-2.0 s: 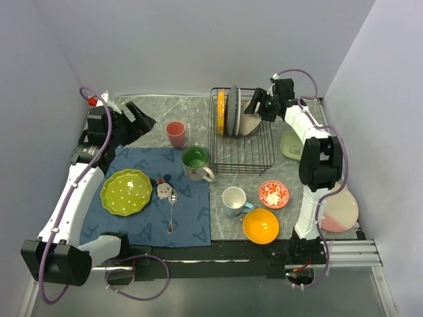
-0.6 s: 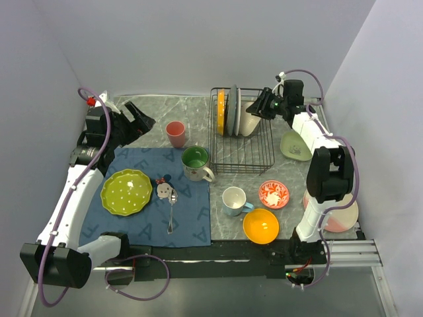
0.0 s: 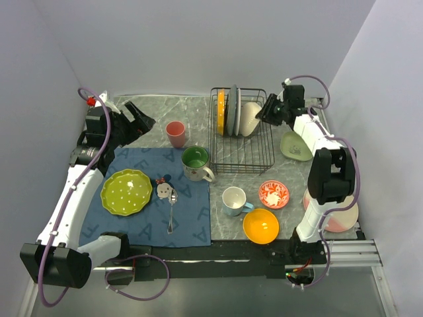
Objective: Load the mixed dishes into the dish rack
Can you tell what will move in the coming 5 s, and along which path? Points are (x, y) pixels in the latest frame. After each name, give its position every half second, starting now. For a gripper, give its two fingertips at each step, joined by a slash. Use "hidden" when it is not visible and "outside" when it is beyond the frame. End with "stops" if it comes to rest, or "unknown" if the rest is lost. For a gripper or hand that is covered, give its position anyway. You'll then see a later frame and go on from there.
cream square dish: (250, 119) (250, 119) (249, 115) (249, 110) (251, 105) (253, 100) (262, 94) (262, 91) (259, 100) (258, 112) (262, 117)
robot's right gripper: (256, 116)/(263, 119) (250, 120)/(261, 125) (250, 122)/(254, 124) (251, 112)/(251, 112) (252, 106)/(252, 106) (255, 101)/(255, 101) (260, 91)/(260, 91) (259, 94)/(259, 94) (256, 104)/(256, 104) (258, 111)/(258, 111) (258, 111)/(263, 114)

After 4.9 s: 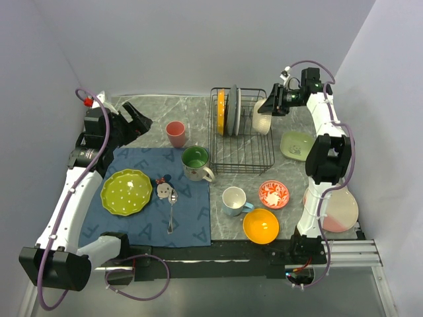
light green square dish: (297, 146) (297, 146) (297, 146) (297, 146) (297, 146) (297, 146) (297, 146) (298, 147) (298, 148) (297, 147) (299, 137)
robot's right gripper: (258, 111)/(263, 114) (260, 112)/(265, 114) (261, 100)/(267, 103) (258, 102)/(266, 107) (267, 102)/(279, 107) (282, 118)/(296, 124) (279, 141)/(291, 146) (279, 142)/(285, 145) (284, 141)/(284, 141) (280, 144)/(285, 146) (288, 135)/(288, 135)

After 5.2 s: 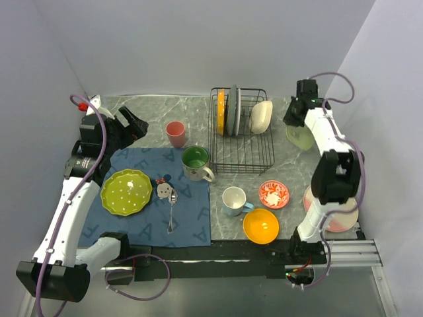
light green square dish: (300, 133) (273, 101) (254, 104) (249, 109) (251, 112) (254, 115) stops
robot's right gripper: (287, 123)/(287, 123) (265, 95)/(265, 95) (249, 95)/(249, 95) (246, 104)/(246, 104) (248, 104)/(248, 105) (253, 103)/(256, 106) (252, 108)/(256, 112) (258, 106)/(263, 111) (264, 113)/(267, 114) (252, 133)/(253, 134) (252, 133)/(253, 133)

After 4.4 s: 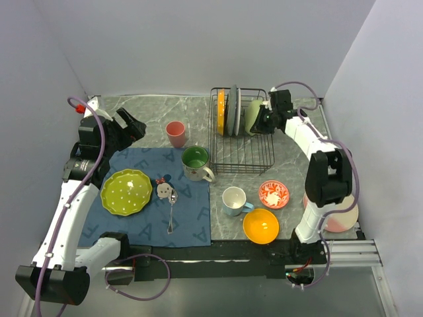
robot's left gripper: (124, 136)/(144, 125) (124, 137)/(144, 125) (124, 137)/(144, 125) (124, 137)/(144, 125) (124, 137)/(144, 125) (124, 137)/(144, 125) (124, 137)/(144, 126) (124, 137)/(144, 126) (125, 137)/(144, 126) (125, 137)/(144, 126) (130, 144)/(149, 133)
robot's right gripper: (251, 131)/(253, 131) (252, 134)/(253, 135) (252, 130)/(253, 131) (258, 115)/(261, 116) (271, 107)/(273, 108) (270, 110)/(272, 111) (270, 101)/(271, 102) (271, 98)/(272, 99) (273, 101)/(275, 102) (269, 92)/(286, 103) (245, 112)/(265, 114)

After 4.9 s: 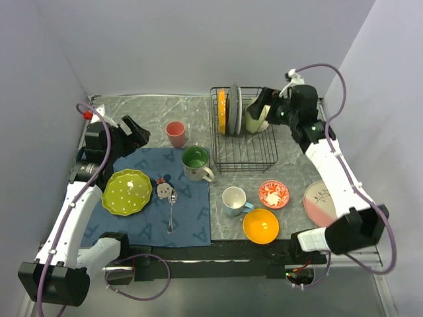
red and white patterned bowl: (274, 194) (274, 194) (274, 194) (274, 194) (274, 194) (274, 194) (275, 194) (277, 194) (280, 193) (279, 174) (257, 144)
robot's left gripper: (129, 143)/(148, 132) (141, 157)/(158, 148) (148, 155)/(165, 146) (150, 145)/(166, 137) (147, 145)/(163, 136) (145, 145)/(162, 137) (145, 147)/(162, 139) (144, 148)/(161, 139) stops
robot's right gripper: (249, 108)/(269, 112) (237, 141)/(257, 140) (237, 168)/(255, 167) (233, 190)/(244, 188) (235, 189)/(250, 187) (249, 177)/(264, 179) (254, 193)/(265, 194) (258, 194)/(261, 194) (265, 189)/(265, 189) (271, 172)/(271, 172) (250, 131)/(250, 131)

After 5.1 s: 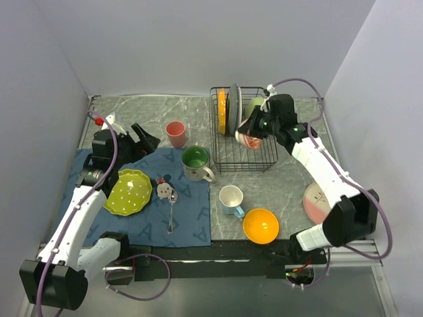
red and white patterned bowl: (249, 135) (241, 139) (234, 144) (231, 147) (237, 148) (245, 149) (235, 150) (226, 151) (232, 152) (237, 152) (240, 151)
robot's right gripper: (240, 130)/(240, 130) (227, 132)/(227, 132) (224, 140)/(224, 140) (224, 139)/(224, 139) (231, 141)/(231, 141) (238, 141)/(239, 141) (227, 143)/(227, 143) (218, 144)/(219, 144) (221, 144)/(225, 146) (227, 145)/(234, 149) (232, 144)/(238, 146)

